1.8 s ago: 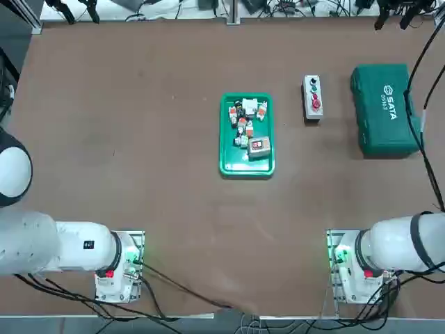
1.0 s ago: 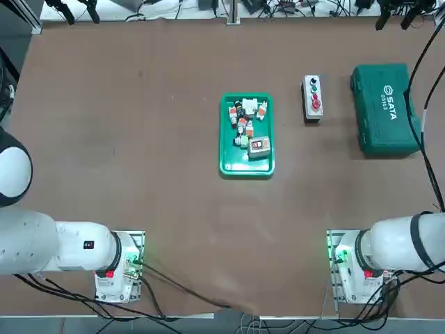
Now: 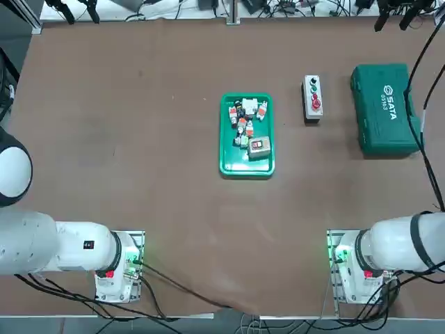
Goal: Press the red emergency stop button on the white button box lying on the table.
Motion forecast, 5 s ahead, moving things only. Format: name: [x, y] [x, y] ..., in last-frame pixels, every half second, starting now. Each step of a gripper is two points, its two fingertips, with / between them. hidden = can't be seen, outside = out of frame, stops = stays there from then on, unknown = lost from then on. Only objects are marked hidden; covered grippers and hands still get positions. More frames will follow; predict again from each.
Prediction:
right gripper: [377, 31]/[402, 30] [376, 39]/[394, 38] [377, 46]/[386, 45] [375, 51]/[381, 51] [355, 66]/[360, 66] [334, 84]/[339, 85] [322, 95]/[326, 96] [318, 99]/[322, 99] [317, 102]/[321, 102] stops

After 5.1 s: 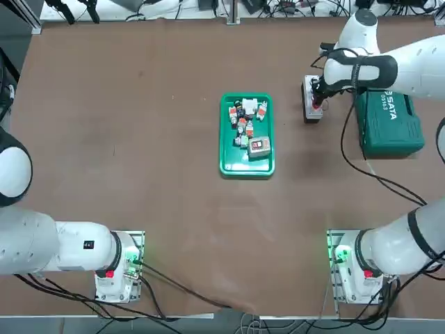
right gripper: [315, 104]/[319, 105] [314, 104]/[318, 105] [314, 104]/[318, 105] [314, 104]/[318, 104] [314, 104]/[318, 104] [316, 100]/[322, 101] [325, 85]/[338, 87] [337, 68]/[358, 70] [361, 45]/[385, 44] [375, 23]/[402, 22] [377, 23]/[404, 22]

